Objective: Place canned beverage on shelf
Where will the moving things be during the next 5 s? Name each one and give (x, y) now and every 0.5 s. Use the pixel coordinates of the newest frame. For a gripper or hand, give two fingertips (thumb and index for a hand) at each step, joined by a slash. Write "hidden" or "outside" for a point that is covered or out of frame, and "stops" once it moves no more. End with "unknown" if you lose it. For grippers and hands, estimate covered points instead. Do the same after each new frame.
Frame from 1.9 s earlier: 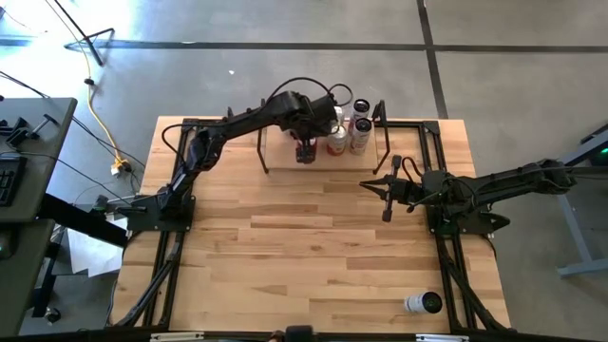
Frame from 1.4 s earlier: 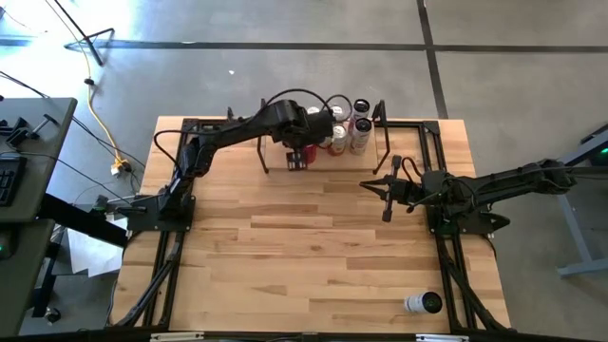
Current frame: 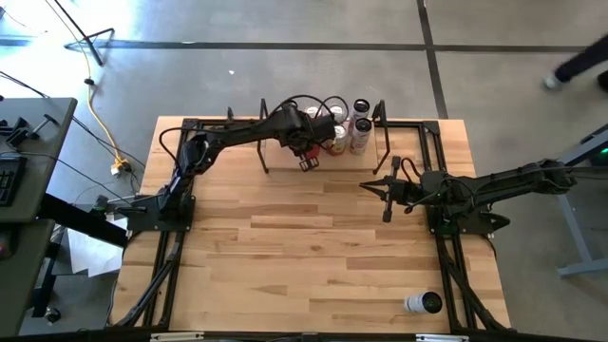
robot's left gripper: (300, 145)/(300, 145) (309, 151)/(309, 151) (311, 145)/(311, 145) (311, 140)/(311, 140) (339, 159)/(339, 159) (353, 189)/(353, 189) (332, 205)/(332, 205) (306, 203)/(306, 203) (300, 206)/(300, 206) stops
robot's right gripper: (360, 184)/(360, 184) (360, 185)/(360, 185) (360, 185)/(360, 185) (360, 185)/(360, 185) (360, 185)/(360, 185) (360, 185)/(360, 185) (360, 187)/(360, 187) (362, 192)/(362, 191) (375, 233)/(376, 224) (403, 287)/(410, 266) (433, 303)/(444, 283)

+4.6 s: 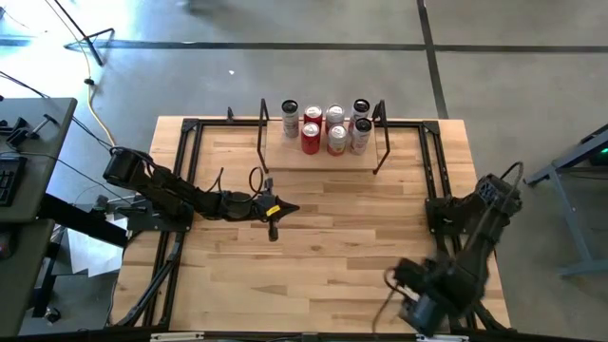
silver can with black lid: (423, 303) (424, 305) (428, 309) (428, 310) (428, 312) (426, 313) hidden hidden hidden (306, 211) (300, 193)
robot's left gripper: (300, 208)/(300, 208) (300, 206)/(300, 206) (300, 206)/(300, 206) (299, 207)/(299, 207) (299, 212)/(299, 212) (298, 212)/(298, 212) (298, 212)/(298, 212) (293, 216)/(293, 216) (283, 224)/(283, 224) (266, 215)/(266, 215) (266, 219)/(266, 219)
robot's right gripper: (410, 297)/(420, 276) (436, 307)/(447, 286) (440, 305)/(450, 284) (435, 305)/(453, 291) (429, 312)/(450, 302) (424, 318)/(440, 302) (429, 321)/(438, 300) (409, 305)/(415, 287) (349, 253)/(356, 238) (309, 206)/(317, 193) (300, 191)/(311, 181)

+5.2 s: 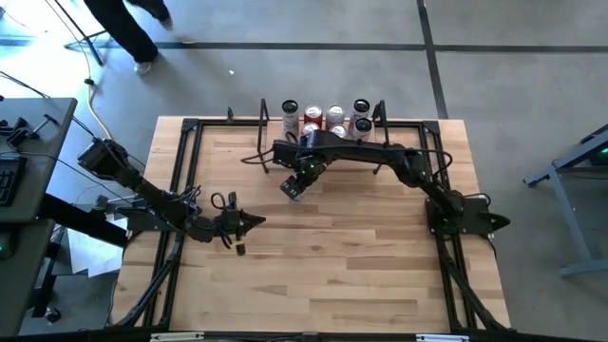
robot's left gripper: (266, 220)/(266, 220) (266, 221)/(266, 221) (266, 224)/(266, 224) (269, 228)/(269, 228) (288, 229)/(288, 229) (294, 216)/(294, 216) (296, 206)/(296, 206) (289, 199)/(289, 199) (280, 195)/(280, 195) (276, 201)/(276, 202) (275, 185)/(283, 202)
robot's right gripper: (298, 188)/(309, 178) (295, 190)/(309, 177) (292, 196)/(304, 181) (300, 188)/(309, 171) (327, 182)/(328, 180) (317, 186)/(317, 186) (301, 177)/(301, 177) (300, 188)/(300, 188) (298, 194)/(298, 194) (302, 196)/(302, 196) (306, 204)/(306, 204)

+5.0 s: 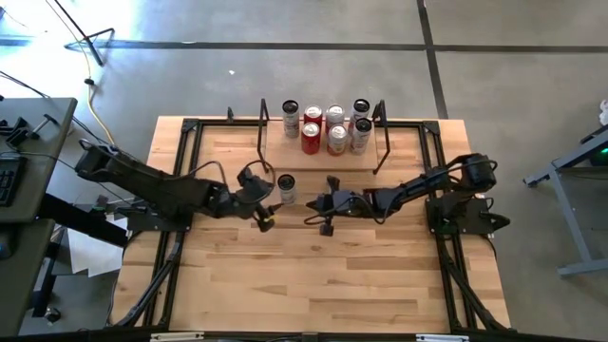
silver can with black lid: (287, 189) (287, 189) (287, 189) (287, 189) (287, 180) (286, 161) (287, 145) (287, 138) stops
robot's left gripper: (275, 185)/(283, 202) (279, 176)/(290, 195) (284, 172)/(295, 192) (286, 173)/(295, 189) (287, 169)/(294, 182) (284, 143)/(292, 156) (281, 123)/(290, 135) (284, 121)/(293, 133) (282, 118)/(291, 129) (283, 119)/(292, 131) (287, 120)/(296, 132)

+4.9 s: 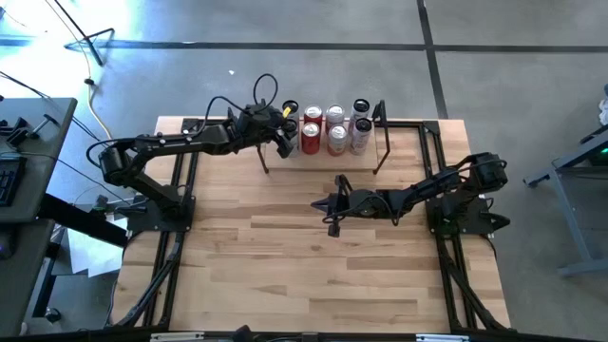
robot's left gripper: (287, 119)/(296, 131) (287, 121)/(298, 136) (285, 119)/(296, 134) (281, 133)/(290, 151) (274, 178)/(276, 199) (268, 200)/(268, 205) (263, 204)/(263, 204) (254, 189)/(254, 189) (242, 171)/(242, 171) stops
robot's right gripper: (311, 205)/(311, 205) (311, 205)/(311, 205) (311, 205)/(311, 205) (313, 206)/(313, 206) (325, 208)/(325, 208) (355, 210)/(355, 210) (369, 205)/(369, 205) (376, 191)/(376, 191) (379, 176)/(379, 176) (387, 166)/(387, 166) (385, 167)/(385, 167)

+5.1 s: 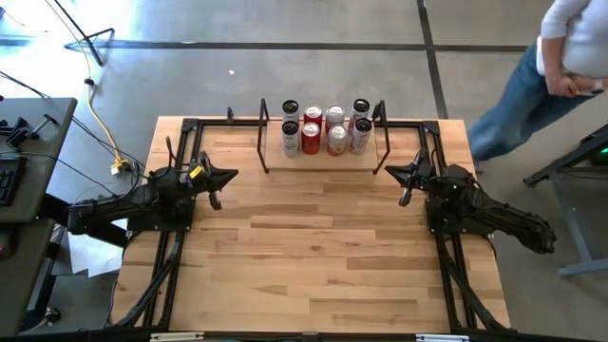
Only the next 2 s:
human hand: outside outside outside (0, 261)/(3, 246) (0, 245)/(5, 229)

